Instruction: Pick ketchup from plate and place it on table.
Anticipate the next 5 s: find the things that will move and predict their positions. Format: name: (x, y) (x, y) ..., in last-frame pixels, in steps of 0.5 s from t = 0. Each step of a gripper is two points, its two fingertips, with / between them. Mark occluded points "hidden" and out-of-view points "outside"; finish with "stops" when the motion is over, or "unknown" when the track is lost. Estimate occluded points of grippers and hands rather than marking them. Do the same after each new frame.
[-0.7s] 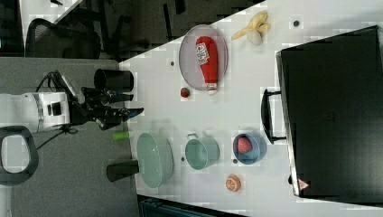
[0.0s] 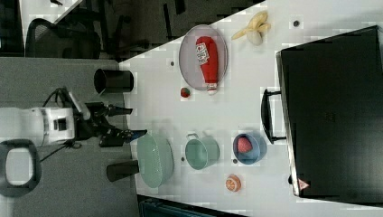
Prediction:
red ketchup bottle: (208, 62) (208, 62) (208, 62) (208, 62) (208, 62) (208, 61) (208, 60) (202, 66) (200, 77) (207, 95) (214, 114)
black robot gripper: (132, 111)/(147, 131) (151, 99)/(167, 115) (171, 87)/(187, 99) (183, 77)/(199, 86) (193, 68)/(209, 75) (200, 60)/(215, 65) (202, 55)/(215, 58) (197, 59)/(210, 62) (194, 69)/(207, 74) (201, 90)/(214, 94) (208, 110)/(222, 114)

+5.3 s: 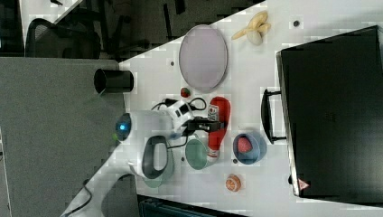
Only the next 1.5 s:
red ketchup bottle: (218, 124) (226, 124) (230, 125) (230, 125)
black robot gripper: (212, 122)/(226, 125) (219, 122)/(233, 125) (206, 116)/(221, 122) (164, 101)/(182, 115)

